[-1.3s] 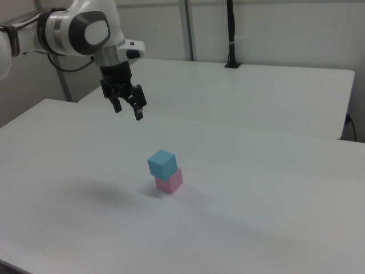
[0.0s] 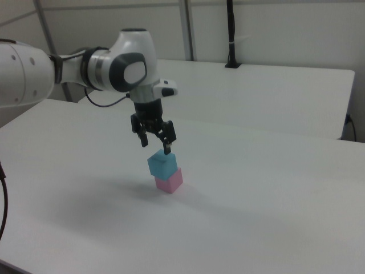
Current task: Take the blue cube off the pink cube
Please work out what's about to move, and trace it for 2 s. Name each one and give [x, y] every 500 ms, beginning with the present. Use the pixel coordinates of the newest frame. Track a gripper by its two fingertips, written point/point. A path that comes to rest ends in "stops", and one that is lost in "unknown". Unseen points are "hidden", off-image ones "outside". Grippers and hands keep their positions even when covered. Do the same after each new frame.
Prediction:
blue cube: [163, 164] [163, 165] [162, 165] [137, 162] [119, 159]
gripper: [167, 153]/[146, 146] [171, 162]/[150, 157] [168, 167]/[155, 163] [132, 155]/[120, 153] [124, 159]/[110, 156]

